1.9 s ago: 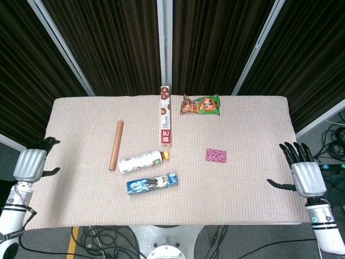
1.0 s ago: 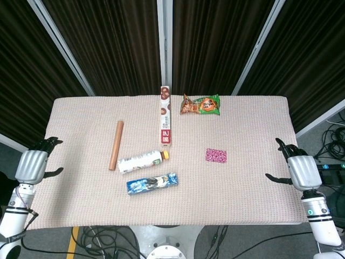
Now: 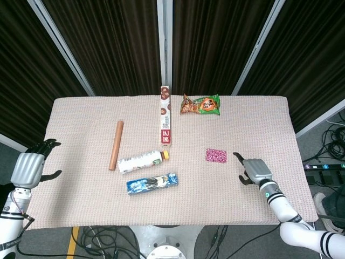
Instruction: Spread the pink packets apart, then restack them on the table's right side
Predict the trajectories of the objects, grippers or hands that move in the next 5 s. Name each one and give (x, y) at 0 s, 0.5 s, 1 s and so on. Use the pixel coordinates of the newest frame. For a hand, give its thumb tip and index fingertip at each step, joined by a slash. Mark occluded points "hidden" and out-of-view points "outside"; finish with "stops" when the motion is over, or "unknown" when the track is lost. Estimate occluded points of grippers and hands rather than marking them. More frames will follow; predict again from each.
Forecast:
pink patterned packet: (216, 156) (216, 156) (216, 156) (217, 156) (224, 157) (233, 158) (237, 161) stops
pink patterned packet: hidden hidden hidden hidden hidden (217, 155) (211, 155) (209, 155) (209, 155) (209, 155) (206, 160)
left robot hand: (61, 172)/(60, 144) (60, 173)/(60, 146) (59, 173)/(59, 146) (57, 173)/(57, 145) (58, 173)/(57, 145) (59, 173)/(58, 145) (60, 173)/(59, 145) (56, 171)/(55, 143) (52, 170)/(50, 142) stops
right robot hand: (239, 176)/(233, 153) (225, 176)/(219, 154) (219, 175)/(215, 153) (217, 175)/(213, 155) (224, 176)/(219, 155) (233, 178)/(228, 157) (237, 179)/(232, 159) (227, 175)/(221, 155) (218, 170)/(213, 151) (217, 172)/(212, 153) (216, 178)/(210, 158)

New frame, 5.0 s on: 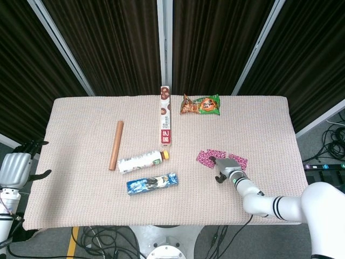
pink patterned packet: (206, 160) (203, 165) (200, 169) stops
left robot hand: (51, 170)/(49, 142) (50, 170)/(46, 142) (48, 170)/(44, 142) (47, 170)/(43, 142) (46, 170)/(42, 141) (45, 171)/(41, 142) (43, 171)/(40, 143) (42, 170)/(39, 142) (42, 169)/(38, 141) stops
right robot hand: (216, 178)/(210, 158) (213, 182)/(206, 162) (212, 184)/(203, 164) (214, 176)/(207, 156) (222, 160)/(225, 140) (222, 163)/(225, 145) (219, 165)/(222, 147) (217, 166)/(220, 148) (216, 165)/(219, 148) (217, 165)/(218, 149) (219, 165)/(218, 151)

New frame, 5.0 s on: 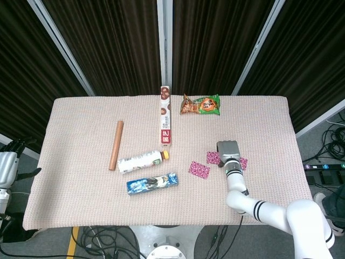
pink patterned packet: (217, 158) (227, 154) (236, 159) (237, 161) stops
left robot hand: (40, 169)/(36, 141) (42, 169)/(39, 141) (45, 171)/(42, 143) (44, 171)/(41, 143) (44, 171)/(40, 143) (43, 171)/(40, 142) (43, 171)/(39, 142) (42, 170)/(38, 142) (37, 167)/(31, 139) (32, 167)/(25, 139) (29, 167)/(19, 138)
right robot hand: (219, 165)/(218, 151) (230, 162)/(230, 147) (240, 167)/(242, 152) (239, 169)/(242, 154) (239, 170)/(242, 155) (239, 170)/(242, 155) (238, 170)/(242, 154) (231, 169)/(236, 153) (215, 171)/(220, 156) (205, 177)/(210, 163) (196, 175)/(206, 164)

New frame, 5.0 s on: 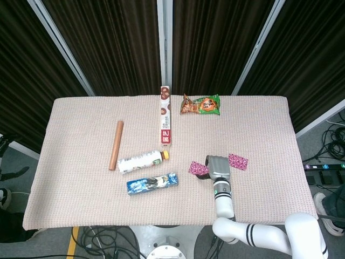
pink patterned packet: (199, 170) (199, 170) (199, 170) (199, 170) (199, 170) (199, 170) (199, 171) (201, 169) (218, 162) (235, 160) (236, 161)
left robot hand: (29, 167)/(19, 138) (28, 167)/(18, 138) (28, 167)/(18, 138) (29, 167)/(18, 138) (28, 167)/(18, 138) (26, 168)/(16, 138) (25, 167)/(15, 138) (28, 168)/(18, 138) (32, 169)/(25, 139) (39, 169)/(34, 140) (38, 169)/(34, 141)
right robot hand: (196, 175)/(206, 164) (195, 175)/(206, 163) (194, 177)/(205, 163) (194, 176)/(203, 159) (201, 178)/(205, 160) (201, 179)/(203, 163) (201, 180)/(203, 164) (204, 178)/(204, 162) (222, 171)/(222, 155) (238, 168)/(239, 153) (239, 169)/(241, 154)

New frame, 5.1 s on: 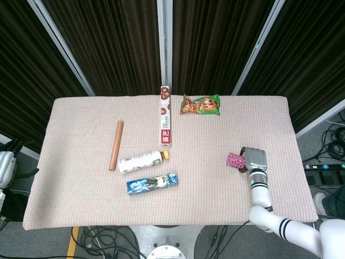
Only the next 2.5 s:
right robot hand: (239, 169)/(241, 154) (241, 169)/(243, 154) (240, 170)/(241, 155) (239, 170)/(241, 154) (235, 163)/(240, 144) (231, 153)/(241, 133)

